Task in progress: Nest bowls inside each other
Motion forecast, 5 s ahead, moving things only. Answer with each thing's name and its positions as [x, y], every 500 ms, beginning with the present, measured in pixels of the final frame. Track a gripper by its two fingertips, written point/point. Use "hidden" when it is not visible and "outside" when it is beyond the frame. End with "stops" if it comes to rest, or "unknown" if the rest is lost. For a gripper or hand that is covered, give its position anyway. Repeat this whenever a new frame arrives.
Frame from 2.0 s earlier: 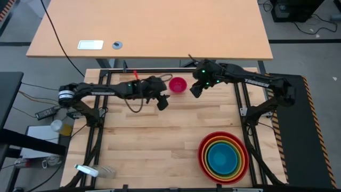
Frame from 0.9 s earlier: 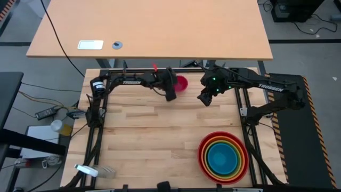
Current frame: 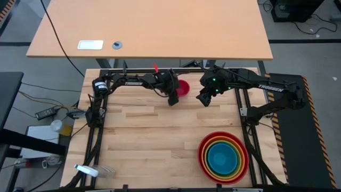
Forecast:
small pink bowl: [181, 88] [178, 91] [177, 97] [176, 102] [176, 104] [176, 105] [177, 106] [177, 108] [180, 112] [203, 130] [224, 148]
robot's left gripper: [177, 93]/[179, 97] [178, 89]/[181, 93] [176, 94]/[178, 98] [180, 106]/[181, 110] [163, 101]/[166, 106] [164, 97]/[167, 99] [166, 101]/[170, 104] [167, 97]/[170, 100] [169, 101]/[172, 106] [177, 112]/[178, 118] [177, 113]/[178, 120]
robot's right gripper: [197, 98]/[200, 93] [196, 98]/[200, 93] [195, 100]/[199, 94] [195, 101]/[198, 95] [185, 105]/[189, 100] [183, 106]/[188, 103] [182, 106]/[187, 103] [183, 104]/[184, 104] [184, 105]/[185, 105] [198, 117]/[198, 117] [226, 139]/[226, 138]

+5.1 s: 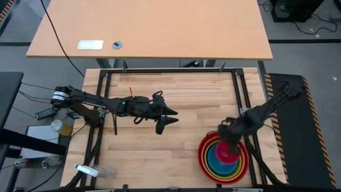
small pink bowl: [228, 152] [223, 159] stops
robot's left gripper: [177, 113]/[178, 120] [177, 114]/[178, 120] [176, 115]/[177, 121] [164, 108]/[165, 113] [144, 92]/[146, 96] [137, 92]/[138, 94] [134, 94]/[134, 96] [131, 95]/[131, 97] [130, 93]/[130, 95] [131, 96]/[133, 100] [131, 96]/[133, 100]
robot's right gripper: [226, 142]/[226, 141] [222, 151]/[222, 149] [222, 152]/[224, 144] [207, 133]/[209, 128] [209, 107]/[210, 104] [219, 99]/[219, 96] [221, 101]/[220, 99] [222, 98]/[221, 96] [214, 101]/[213, 101] [213, 97]/[214, 95] [213, 97]/[214, 95]

